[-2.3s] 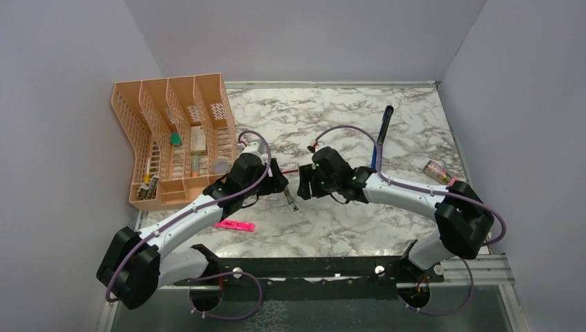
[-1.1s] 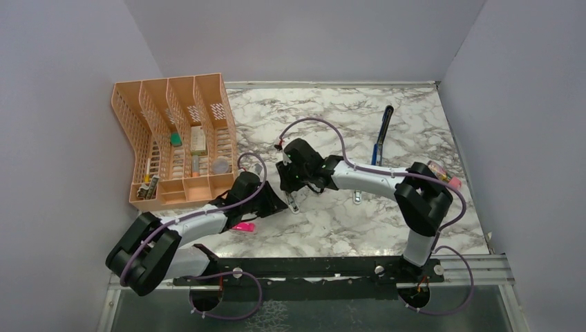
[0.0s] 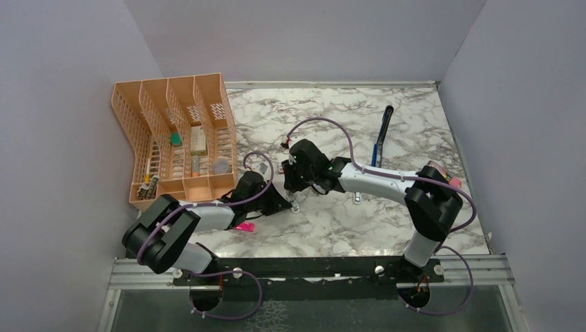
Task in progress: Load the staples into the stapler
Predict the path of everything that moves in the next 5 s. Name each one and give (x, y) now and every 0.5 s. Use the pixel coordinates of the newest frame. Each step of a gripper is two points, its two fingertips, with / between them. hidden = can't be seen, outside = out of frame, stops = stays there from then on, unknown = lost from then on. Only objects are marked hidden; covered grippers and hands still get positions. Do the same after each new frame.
robot's left gripper: (290, 205)/(291, 205) (292, 205)/(292, 205) (292, 205)/(292, 205) (292, 205)/(292, 204) (285, 206)/(287, 206) (282, 207)/(284, 206) (281, 205)/(283, 205) (281, 188)/(288, 185) (301, 175)/(315, 173) (339, 188)/(348, 187) (351, 195)/(354, 195)
robot's right gripper: (285, 187)/(290, 184) (289, 190)/(293, 187) (291, 201)/(296, 199) (295, 211)/(303, 207) (295, 208)/(306, 203) (296, 206)/(301, 204) (292, 203)/(301, 199) (310, 159)/(325, 157) (346, 158)/(362, 160) (355, 168)/(367, 169) (357, 175)/(363, 176)

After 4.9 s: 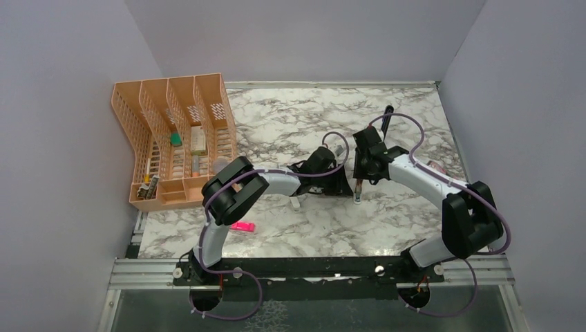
robot's right gripper: (357, 175)/(364, 176) (359, 179)/(364, 180) (359, 183)/(364, 184) (358, 186)/(363, 187) (357, 206)/(366, 208) (359, 191)/(368, 193) (360, 197)/(365, 198) (358, 196)/(363, 198) (360, 189)/(369, 192) (363, 196)/(365, 197) (356, 190)/(370, 193)

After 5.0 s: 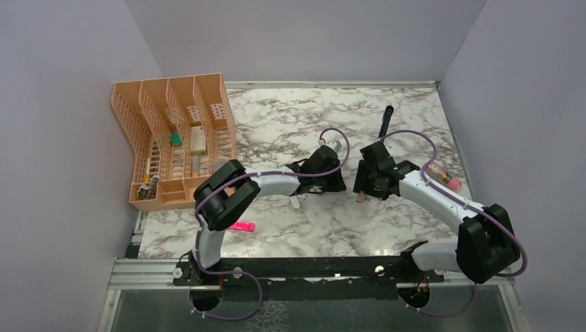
small pink stapler: (361, 194) hidden hidden hidden hidden (347, 188) stops
blue and black stapler: (381, 143) (381, 143) (381, 143) (381, 143) (381, 143) (381, 143) (379, 142) (361, 143) (345, 144) stops
robot's left gripper: (345, 188)/(345, 188) (340, 183)/(341, 183) (333, 177)/(334, 177) (315, 168)/(317, 168) (310, 166)/(313, 166) (309, 168)/(319, 168) (312, 168)/(323, 169) (317, 169)/(327, 168) (320, 164)/(330, 163) (316, 170)/(326, 168) (325, 169)/(331, 168)
robot's right gripper: (356, 190)/(371, 194) (352, 199)/(365, 202) (351, 198)/(358, 199) (342, 196)/(352, 195) (357, 156)/(378, 162) (366, 160)/(385, 167) (367, 164)/(376, 166) (343, 168)/(351, 168) (337, 146)/(355, 147) (340, 105)/(358, 109) (343, 111)/(352, 112)

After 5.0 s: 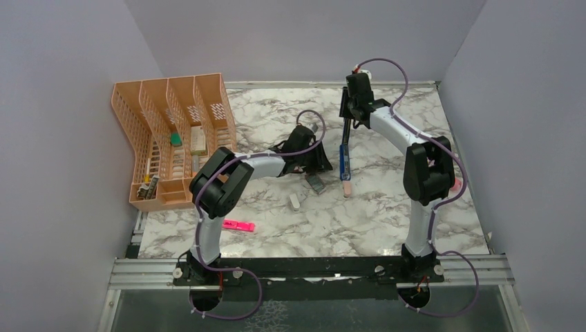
blue and black stapler: (345, 143) (345, 144) (346, 145) (347, 151) (347, 156) stops
robot's left gripper: (325, 169)/(331, 168) (336, 170)/(340, 169) (340, 168)/(341, 168) (340, 166)/(340, 166) (340, 163)/(340, 163) (340, 161)/(340, 161) (338, 161)/(340, 161) (326, 164)/(332, 164) (325, 154)/(331, 154) (295, 149)/(314, 150) (232, 146)/(261, 144)
robot's right gripper: (344, 111)/(352, 112) (344, 111)/(351, 111) (344, 113)/(351, 114) (343, 128)/(351, 128) (345, 142)/(352, 142) (344, 160)/(351, 161) (341, 167)/(351, 168) (345, 166)/(352, 167) (344, 168)/(350, 169) (350, 138)/(376, 143) (398, 127)/(428, 136)

